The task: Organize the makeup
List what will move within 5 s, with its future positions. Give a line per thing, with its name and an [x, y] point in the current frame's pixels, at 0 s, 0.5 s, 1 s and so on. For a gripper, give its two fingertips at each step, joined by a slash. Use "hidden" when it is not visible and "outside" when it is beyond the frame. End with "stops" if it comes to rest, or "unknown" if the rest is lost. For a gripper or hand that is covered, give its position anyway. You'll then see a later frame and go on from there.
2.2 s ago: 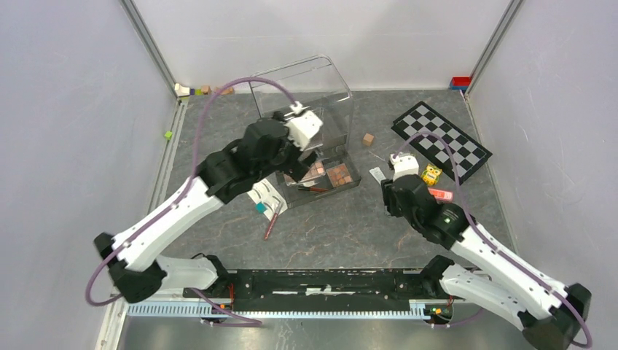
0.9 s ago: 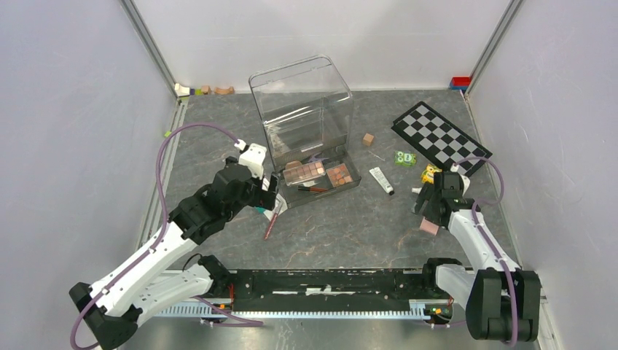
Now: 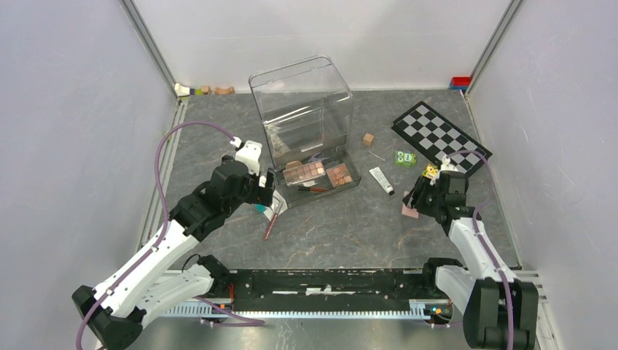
pink square compact: [411, 206] [341, 176] [308, 177] [318, 162] [342, 153] [338, 164] [337, 170] stops
robot's left gripper: [245, 177]/[273, 186] [235, 176]/[264, 182] [223, 174]/[254, 177] [224, 174]/[254, 177] [225, 174]/[255, 177] [225, 174]/[255, 177] stops
robot's right gripper: [404, 200]/[417, 204] [340, 180]/[349, 172] [309, 183]/[312, 167] [332, 157]/[344, 147] [338, 154]/[351, 151] [337, 165]/[349, 161] [336, 169]/[348, 165] [336, 169]/[348, 164] [334, 169]/[348, 164] [333, 163]/[348, 157] [354, 172]/[370, 167]

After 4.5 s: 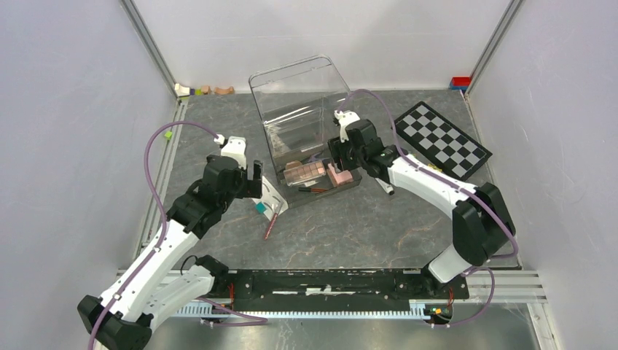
red makeup pencil: [272, 222] [272, 222] [272, 222] [272, 222] hidden [271, 220] [268, 215] [271, 189] hidden hidden hidden
robot's left gripper: [230, 175]/[259, 179] [230, 177]/[259, 180] [246, 203]/[268, 199] [261, 224]/[279, 223] [263, 230]/[275, 230] [269, 223]/[277, 223] [266, 220]/[266, 220] [287, 190]/[287, 190] [304, 183]/[304, 183] [308, 173]/[308, 173] [304, 165]/[305, 166]
robot's right gripper: [333, 162]/[348, 156] [356, 175]/[372, 170] [368, 204]/[384, 199] [367, 206]/[383, 200] [366, 207]/[382, 202] [367, 207]/[384, 201] [369, 208]/[385, 202] [371, 208]/[388, 202] [374, 211]/[391, 205] stops

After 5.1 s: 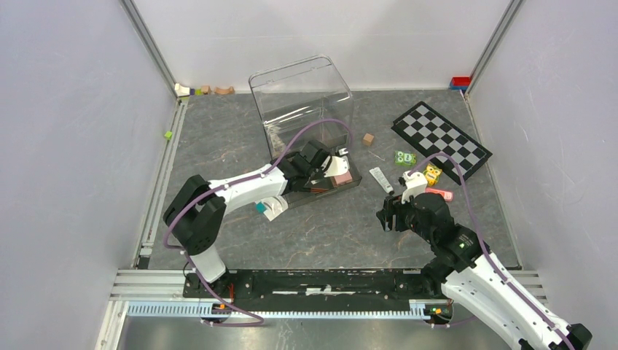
robot's left gripper: [303, 163]/[304, 165] [303, 160]/[305, 167] [300, 154]/[305, 163] [237, 157]/[263, 159] [243, 171]/[261, 165] [253, 165]/[268, 160] [255, 173]/[267, 168] [256, 181]/[267, 177] stops

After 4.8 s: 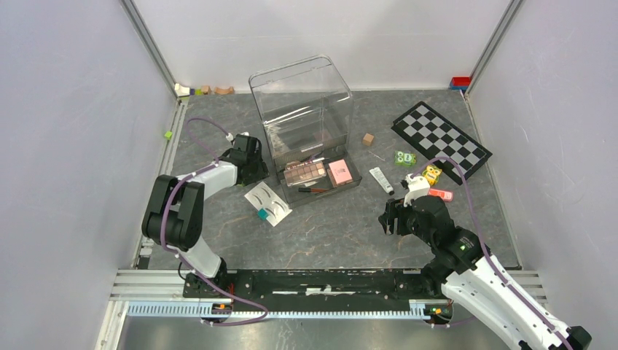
white eyebrow stencil card: [268, 204] [269, 208] [269, 211] [270, 215] [270, 218] [271, 222] [271, 225] [272, 229] [272, 233] [273, 236] [273, 240]
small teal cube: [263, 214] [262, 216] [261, 219] [260, 222] [259, 225] [258, 227] [258, 230] [257, 233] [256, 235] [255, 238] [254, 241]
robot's left gripper: [255, 180]/[267, 175] [262, 193]/[274, 189] [272, 217]/[284, 214] [262, 210]/[277, 206] [234, 181]/[253, 177] [210, 185]/[230, 182] [209, 187]/[229, 184] [207, 188]/[228, 185] [214, 193]/[235, 190] stops
robot's right gripper: [379, 218]/[397, 213] [377, 218]/[395, 213] [377, 217]/[394, 213] [358, 226]/[372, 221] [297, 265]/[310, 250] [265, 268]/[275, 258] [275, 266]/[279, 262] [254, 223]/[259, 219] [274, 236]/[279, 231] [247, 251]/[250, 246] [268, 228]/[273, 224]

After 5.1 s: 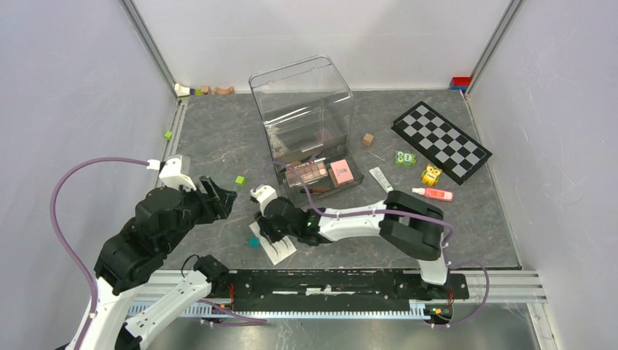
white eyebrow stencil card: [273, 241] [273, 239] [272, 238] [273, 239] [273, 239] [281, 238] [290, 237] [293, 236] [294, 235] [296, 234] [299, 233]
small teal cube: [254, 242] [243, 251] [233, 259] stops
robot's left gripper: [214, 195]/[235, 192] [214, 195]/[235, 192] [227, 211]/[247, 206] [250, 238]/[268, 229] [253, 246]/[269, 238] [270, 239]/[282, 233] [275, 242]/[288, 237] [280, 239]/[292, 234] [281, 238]/[293, 233] [283, 236]/[296, 231] [285, 236]/[298, 232]
robot's right gripper: [261, 232]/[266, 228] [251, 251]/[255, 246] [277, 233]/[288, 222] [292, 241]/[304, 231] [283, 251]/[293, 242] [293, 255]/[302, 248] [303, 243]/[316, 239] [292, 240]/[304, 238] [292, 243]/[303, 242] [295, 245]/[302, 243] [301, 242]/[307, 240]

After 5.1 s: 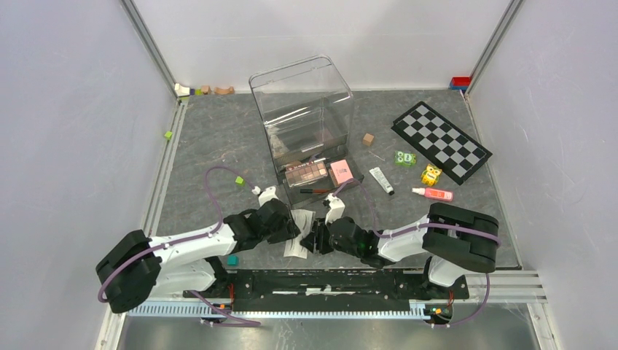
robot's right gripper: [301, 241]/[307, 240] [301, 241]/[309, 238] [311, 240]/[322, 237] [315, 243]/[318, 242] [312, 244]/[314, 243] [310, 240]/[312, 239] [308, 236]/[316, 233] [306, 241]/[317, 239] [302, 243]/[312, 242] stops

